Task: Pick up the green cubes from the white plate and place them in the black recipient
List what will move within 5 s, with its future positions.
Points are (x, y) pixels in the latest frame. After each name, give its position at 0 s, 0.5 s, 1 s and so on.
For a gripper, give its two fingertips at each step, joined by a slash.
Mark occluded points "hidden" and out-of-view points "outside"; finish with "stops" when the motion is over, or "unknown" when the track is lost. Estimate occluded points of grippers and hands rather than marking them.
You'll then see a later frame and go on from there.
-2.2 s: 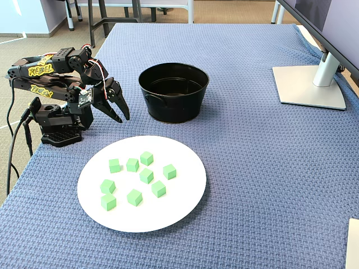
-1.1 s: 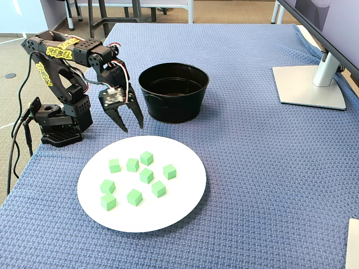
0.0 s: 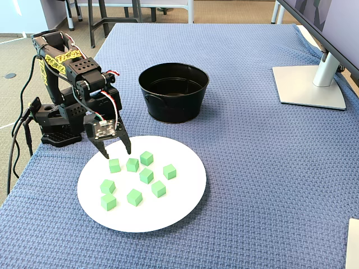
green cube: (114, 165) (114, 164) (113, 162) (113, 161) (127, 110) (165, 68) hidden hidden hidden hidden hidden
gripper: (111, 160)/(122, 158) (104, 166)/(116, 163) (106, 174)/(113, 172) (110, 168)/(112, 168) (123, 118)/(125, 118) (163, 74)/(165, 73) (169, 73)/(171, 72) (167, 73)/(189, 62) (154, 124)/(176, 121) (143, 134)/(152, 138) (142, 140)/(153, 145)

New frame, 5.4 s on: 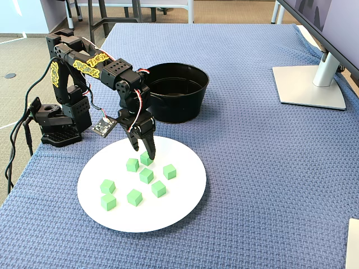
green cube: (146, 158) (146, 158) (145, 150) (143, 106) (158, 64) (171, 69) hidden hidden hidden hidden hidden
gripper: (139, 153)/(148, 158) (139, 158)/(146, 162) (141, 158)/(143, 159) (135, 107)/(137, 107) (157, 64)/(159, 63) (169, 71)/(171, 70) (168, 71)/(185, 64) (150, 100)/(158, 99) (126, 143)/(135, 142) (123, 160)/(134, 160) (126, 168)/(136, 168)

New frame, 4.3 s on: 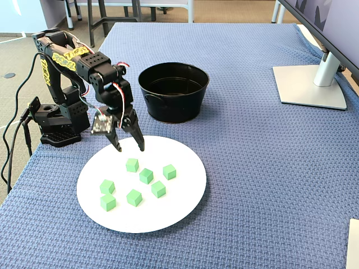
green cube: (132, 165) (132, 165) (131, 165) (128, 163) (132, 152) (145, 130) (158, 108) (166, 95) hidden hidden hidden
gripper: (123, 153)/(136, 153) (123, 167)/(135, 167) (123, 170)/(131, 170) (125, 169)/(128, 169) (126, 149)/(128, 149) (142, 80)/(144, 79) (162, 80)/(164, 79) (160, 85)/(175, 79) (143, 87)/(145, 86) (128, 127)/(128, 127) (131, 149)/(136, 150)

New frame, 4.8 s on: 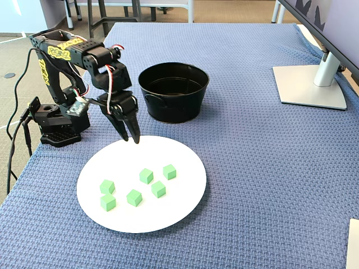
green cube: (146, 175) (146, 175) (146, 174) (144, 168) (142, 162) (148, 135) (160, 95) (174, 87) (187, 98) stops
gripper: (129, 142)/(132, 142) (132, 157)/(138, 159) (138, 167)/(147, 171) (140, 174)/(148, 178) (139, 175)/(140, 176) (145, 117)/(147, 117) (157, 74)/(159, 73) (163, 75)/(176, 69) (147, 126)/(158, 125) (144, 162)/(150, 167) (160, 164)/(165, 169)

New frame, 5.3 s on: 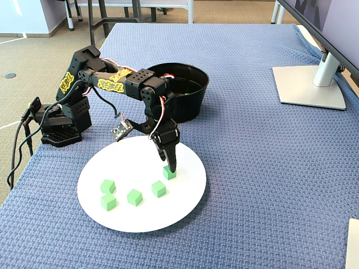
green cube: (169, 171) (169, 171) (171, 135) (172, 99) (173, 63) (175, 76) (178, 90) (179, 98) stops
green cube: (159, 189) (159, 189) (159, 189) (159, 189) (159, 189) (159, 189) (159, 189) (159, 189) (159, 189) (159, 189) (159, 177)
gripper: (165, 162)/(170, 168) (167, 168)/(173, 175) (165, 165)/(166, 166) (159, 81)/(161, 80) (171, 64)/(173, 63) (172, 62)/(183, 57) (146, 127)/(149, 129) (146, 175)/(150, 183) (155, 176)/(161, 183) (155, 180)/(163, 187) (151, 186)/(155, 190)

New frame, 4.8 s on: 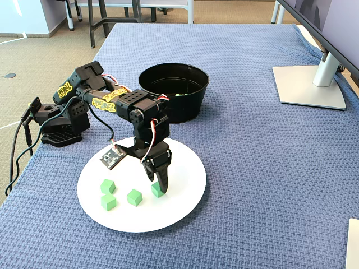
green cube: (159, 189) (159, 160) (159, 132) (166, 81) (177, 91) (179, 96) stops
green cube: (135, 197) (135, 197) (135, 197) (135, 197) (135, 197) (135, 197) (135, 197) (135, 197) (135, 197) (130, 188) (143, 139)
gripper: (154, 183)/(161, 189) (151, 185)/(152, 187) (154, 148)/(156, 149) (165, 80)/(167, 80) (170, 77)/(178, 73) (160, 107)/(169, 106) (128, 179)/(131, 187) (131, 189)/(142, 195) (133, 196)/(144, 201) (131, 197)/(133, 198) (140, 148)/(142, 148)

